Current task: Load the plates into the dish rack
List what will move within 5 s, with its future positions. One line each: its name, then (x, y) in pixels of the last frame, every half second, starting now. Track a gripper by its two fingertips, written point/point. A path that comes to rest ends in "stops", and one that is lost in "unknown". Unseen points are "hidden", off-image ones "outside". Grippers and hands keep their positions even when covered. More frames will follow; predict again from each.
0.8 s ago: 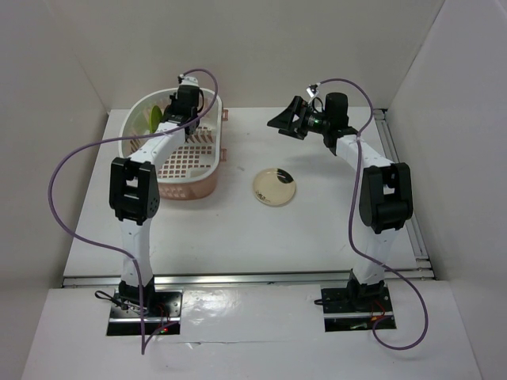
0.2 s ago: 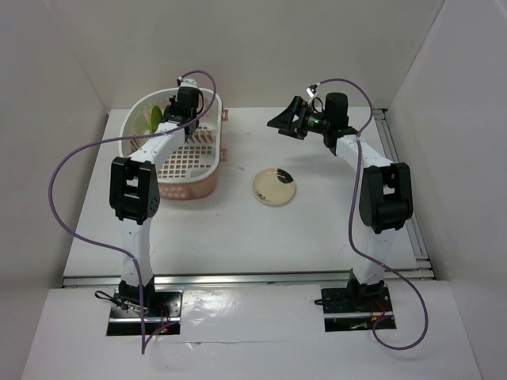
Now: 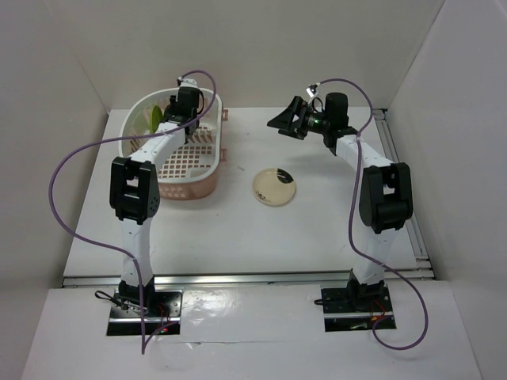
cream plate with black patch: (274, 187) (274, 187) (274, 187) (274, 187) (274, 187) (273, 186) (281, 160) (274, 128) (242, 116) (231, 97) (224, 85)
robot's left gripper: (173, 119)/(181, 119) (169, 120)/(193, 120) (175, 86)/(201, 81) (189, 122)/(212, 116) (184, 113)/(208, 109) (185, 108)/(209, 105) (191, 109)/(214, 106) (211, 111)/(231, 109) (224, 114)/(237, 114) (227, 114)/(228, 114) (187, 72)/(188, 71)
robot's right gripper: (268, 124)/(278, 131) (272, 125)/(284, 133) (295, 158)/(312, 167) (292, 178)/(306, 185) (289, 184)/(296, 189) (288, 185)/(289, 186) (299, 174)/(299, 174) (298, 110)/(298, 110) (264, 116)/(264, 116) (257, 114)/(270, 115) (273, 123)/(293, 129)

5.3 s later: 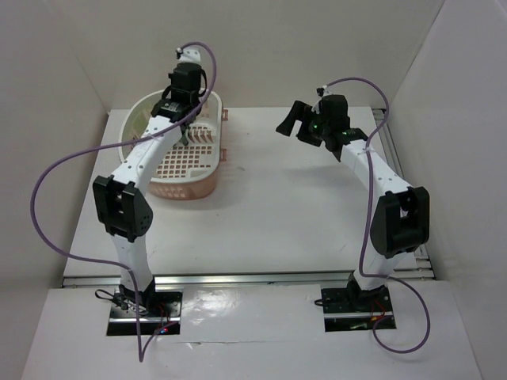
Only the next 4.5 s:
robot's left gripper: (181, 92)/(182, 92) (183, 92)/(185, 92) (190, 111)/(191, 111) (191, 116)/(192, 116) (191, 118)/(196, 119) (183, 117)/(202, 118) (175, 100)/(203, 98) (181, 157)/(211, 158) (149, 194)/(179, 191) (121, 214)/(151, 208)
robot's right gripper: (278, 129)/(298, 137) (275, 130)/(296, 137) (274, 131)/(294, 138) (273, 133)/(293, 141) (272, 135)/(291, 143) (271, 137)/(291, 144) (277, 127)/(298, 133) (291, 126)/(317, 128) (307, 164)/(336, 165) (329, 191)/(359, 191)

